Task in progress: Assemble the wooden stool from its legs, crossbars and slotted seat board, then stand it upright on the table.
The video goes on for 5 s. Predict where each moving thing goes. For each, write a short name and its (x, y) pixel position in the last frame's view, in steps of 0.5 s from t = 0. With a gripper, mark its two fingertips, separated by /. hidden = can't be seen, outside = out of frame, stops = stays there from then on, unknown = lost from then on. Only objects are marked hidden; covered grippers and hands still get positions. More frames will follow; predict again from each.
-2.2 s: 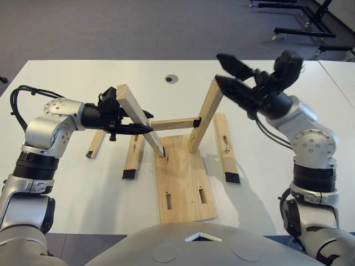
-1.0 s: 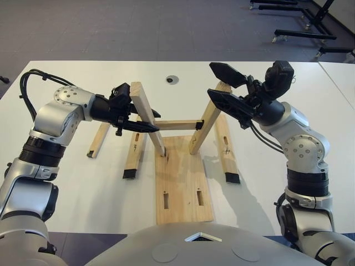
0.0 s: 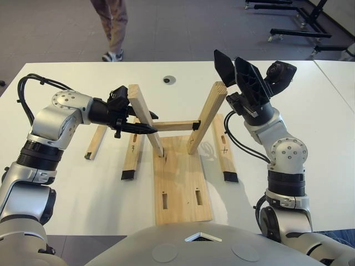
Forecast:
wooden stool seat with two legs and crossbar: (178, 157) (179, 158) (179, 160) (179, 161) (177, 161) (174, 162) (173, 163) (175, 162) stops
left gripper: (159, 117)/(158, 130) (155, 123)/(158, 141) (152, 129)/(158, 152) (146, 126)/(155, 154) (126, 87)/(140, 121) (106, 48)/(125, 88) (131, 43)/(156, 75) (152, 44)/(182, 71) (105, 75)/(133, 97) (87, 95)/(109, 114) (106, 90)/(127, 111)
right gripper: (236, 57)/(215, 50) (234, 57)/(212, 49) (231, 57)/(208, 49) (232, 53)/(207, 45) (248, 35)/(216, 31) (264, 17)/(226, 17) (260, 15)/(222, 14) (243, 25)/(213, 21) (236, 65)/(228, 52) (229, 95)/(234, 77) (221, 108)/(225, 88)

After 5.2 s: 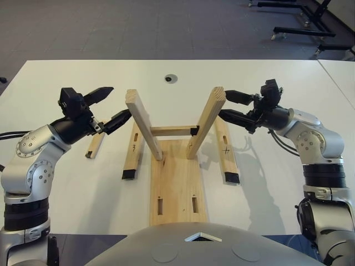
wooden stool seat with two legs and crossbar: (177, 160) (176, 157) (179, 158) (182, 159) (191, 163) (194, 165) (194, 161) (195, 149) (191, 137) (189, 134) (186, 130)
left gripper: (114, 88)/(134, 109) (112, 88)/(132, 109) (113, 84)/(132, 106) (116, 93)/(130, 118) (145, 118)/(148, 150) (150, 126)/(149, 162) (161, 131)/(159, 164) (163, 123)/(165, 147) (153, 100)/(163, 119) (147, 88)/(161, 107) (130, 82)/(148, 100)
right gripper: (217, 112)/(222, 93) (217, 107)/(221, 87) (220, 114)/(226, 94) (228, 131)/(233, 109) (216, 157)/(223, 134) (223, 178)/(221, 152) (220, 185)/(210, 157) (207, 171)/(201, 148) (188, 153)/(184, 131) (180, 151)/(177, 126) (192, 146)/(189, 122)

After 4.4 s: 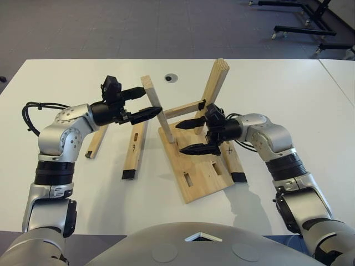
wooden stool seat with two legs and crossbar: (190, 135) (186, 130) stops
short wooden crossbar: (97, 140) (97, 140) (97, 140) (98, 141) (99, 141) (114, 122) (150, 73) (185, 24) (186, 33) (187, 42) (193, 56)
left gripper: (149, 90)/(163, 109) (139, 81)/(155, 100) (95, 84)/(120, 96) (82, 102)/(106, 110) (89, 131)/(107, 136) (103, 130)/(117, 136) (129, 86)/(142, 97) (154, 42)/(166, 58) (157, 48)/(169, 64) (161, 55)/(172, 71) (155, 57)/(168, 73)
right gripper: (179, 151)/(175, 126) (185, 150)/(181, 126) (221, 130)/(221, 109) (231, 128)/(233, 108) (223, 137)/(226, 117) (214, 121)/(219, 106) (200, 68)/(209, 64) (186, 16)/(200, 21) (188, 12)/(203, 18) (190, 8)/(206, 15) (198, 13)/(213, 19)

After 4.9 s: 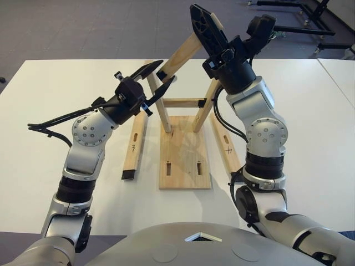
short wooden crossbar: (187, 49) (217, 84) (246, 118) (247, 123) (241, 120) (240, 119) (239, 124) (241, 127) (242, 132) (242, 141) (234, 129)
wooden leg marked 4: (229, 147) (229, 147) (229, 147) (229, 147) (228, 147) (227, 147) (228, 147) (232, 147) (236, 152) (234, 161) (227, 151)
left gripper: (163, 60)/(175, 76) (122, 44)/(142, 59) (81, 28)/(110, 41) (68, 30)/(99, 41) (64, 35)/(95, 44) (66, 32)/(97, 41) (70, 33)/(101, 43) (77, 32)/(107, 43) (79, 32)/(109, 43) (82, 34)/(111, 45) (79, 37)/(109, 47)
right gripper: (192, 5)/(208, 12) (221, 45)/(233, 49) (250, 84)/(258, 85) (248, 95)/(255, 95) (240, 99)/(248, 98) (240, 97)/(248, 96) (240, 102)/(248, 102) (240, 106)/(248, 106) (239, 112)/(247, 111) (232, 134)/(242, 132) (231, 94)/(245, 93)

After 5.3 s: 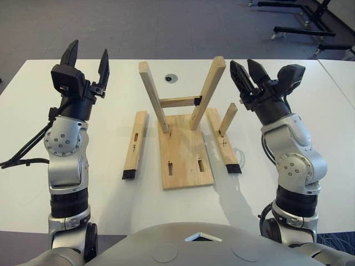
short wooden crossbar: (228, 119) (230, 119) (230, 119) (229, 118) (228, 118) (229, 118) (226, 118) (231, 117) (225, 111) (212, 102) (204, 95)
wooden leg marked 4: (223, 141) (223, 141) (223, 141) (222, 140) (221, 139) (223, 139) (221, 139) (226, 136) (223, 130) (211, 121) (204, 115)
left gripper: (77, 39)/(106, 49) (79, 40)/(108, 50) (79, 40)/(108, 50) (83, 42)/(111, 52) (83, 45)/(111, 54) (71, 53)/(99, 60) (74, 62)/(102, 70) (84, 60)/(111, 68) (88, 57)/(115, 66) (90, 52)/(116, 61) (92, 46)/(118, 56)
right gripper: (231, 60)/(248, 59) (240, 38)/(261, 38) (237, 50)/(259, 52) (225, 64)/(244, 63) (227, 73)/(245, 70) (262, 82)/(283, 81) (222, 147)/(241, 139) (233, 152)/(249, 146) (234, 148)/(247, 141) (218, 137)/(231, 131) (207, 128)/(221, 122)

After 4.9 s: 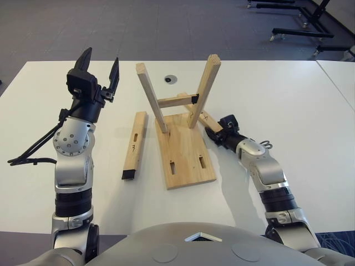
short wooden crossbar: (201, 94) (216, 96) (249, 73) (264, 44) hidden (236, 1) (212, 11) (188, 22) (169, 31) (169, 37) (170, 41)
wooden leg marked 4: (202, 115) (211, 114) (235, 93) (241, 66) (244, 7) (199, 11) (169, 29) (139, 48) (114, 64) (110, 69) (110, 73)
left gripper: (91, 47)/(118, 57) (95, 43)/(121, 53) (94, 40)/(118, 50) (73, 29)/(99, 35) (80, 20)/(100, 18) (90, 0)/(109, 0) (104, 10)/(111, 12) (119, 20)/(113, 25) (130, 30)/(116, 36) (130, 37)/(119, 44) (130, 42)/(122, 50)
right gripper: (205, 128)/(219, 122) (212, 129)/(226, 124) (231, 108)/(246, 108) (236, 85)/(252, 85) (238, 33)/(258, 31) (210, 62)/(227, 50) (192, 80)/(206, 65) (174, 97)/(185, 81) (159, 113)/(168, 94) (159, 118)/(167, 99) (159, 121)/(167, 102)

